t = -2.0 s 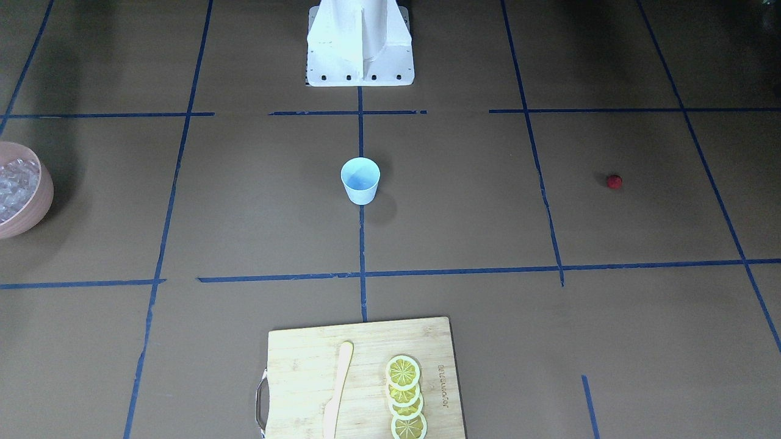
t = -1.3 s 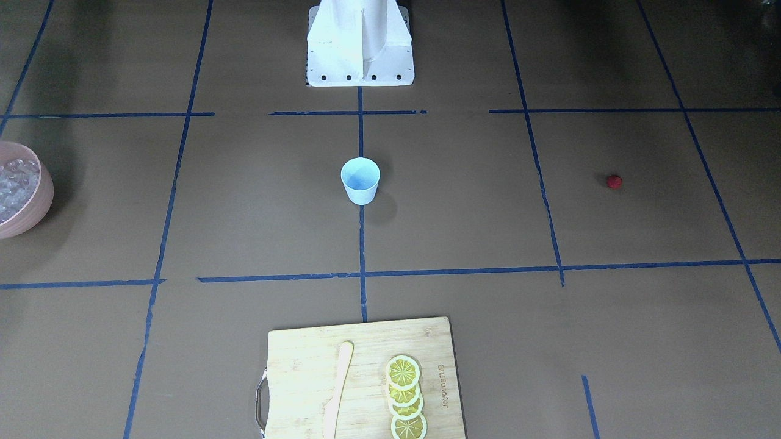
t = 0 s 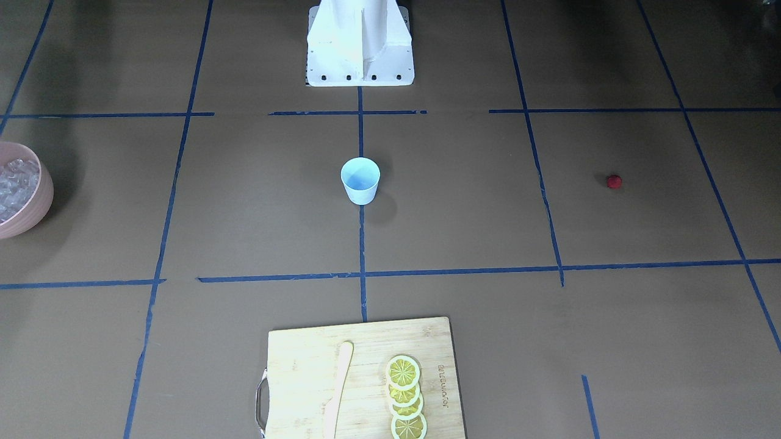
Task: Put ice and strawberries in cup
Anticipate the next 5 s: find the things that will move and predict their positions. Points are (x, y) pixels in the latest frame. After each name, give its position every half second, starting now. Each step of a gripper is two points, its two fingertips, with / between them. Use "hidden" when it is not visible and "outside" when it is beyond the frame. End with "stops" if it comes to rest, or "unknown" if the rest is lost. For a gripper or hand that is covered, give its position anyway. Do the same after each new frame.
clear ice cube: hidden hidden hidden hidden (211, 146) (272, 157) (334, 167) (360, 180) (360, 188) stops
black robot gripper: outside outside outside outside (202, 141)/(219, 144) (265, 153)/(280, 155) (328, 165)/(342, 166) (353, 169)/(370, 171) (332, 165)/(361, 166) (260, 160)/(305, 159) (136, 161)/(187, 156)

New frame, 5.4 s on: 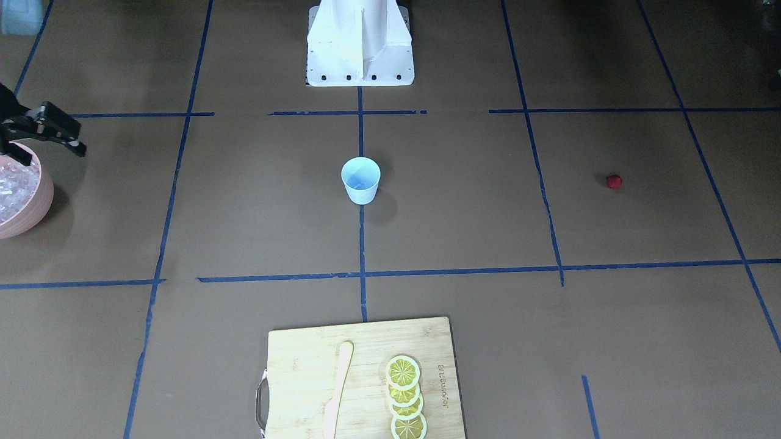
black robot gripper: (27, 162)/(83, 154) outside outside outside outside outside outside (0, 174)/(15, 171) (0, 177)/(16, 174) (0, 181)/(18, 179) (0, 184)/(19, 183)

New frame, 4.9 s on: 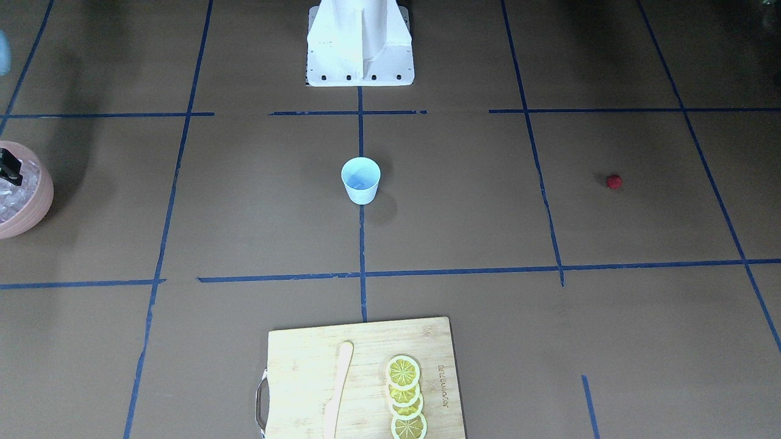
clear ice cube: (6, 189) (6, 189) (6, 189) (5, 182) (42, 171) (142, 152) (241, 133) (310, 147) (361, 166) (360, 177) (360, 183)
black robot gripper: (0, 184)/(20, 183) (0, 185)/(16, 185) (0, 185)/(13, 186) (0, 178)/(12, 180) (37, 167)/(48, 169) (136, 148)/(148, 151) (235, 129)/(248, 133) (303, 144)/(317, 149) (355, 161)/(369, 166) (353, 163)/(371, 168) (315, 165)/(338, 169)

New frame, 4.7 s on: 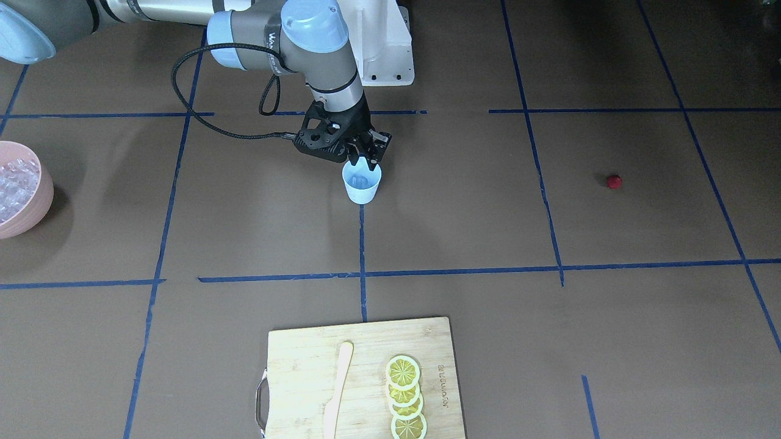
black robot gripper: (353, 163)/(372, 168) (280, 166)/(305, 170) (207, 168)/(237, 173) (121, 171)/(154, 175) (0, 176)/(23, 179) outside outside outside outside outside outside

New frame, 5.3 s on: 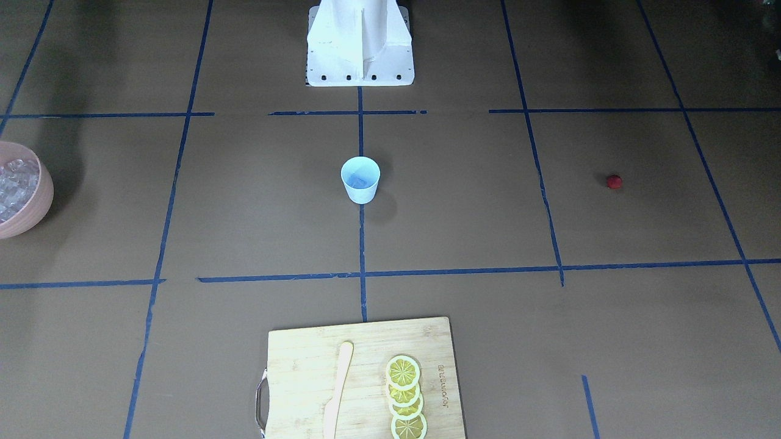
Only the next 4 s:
clear ice cube: hidden hidden (134, 155) (248, 150) (345, 148) (354, 156) (362, 164) (364, 172) (366, 180)
black robot gripper: outside outside (122, 156)/(138, 154) (237, 149)/(252, 149) (336, 147)/(349, 149) (345, 156)/(358, 159) (351, 162)/(365, 166) (333, 155)/(357, 161) (314, 148)/(349, 155)

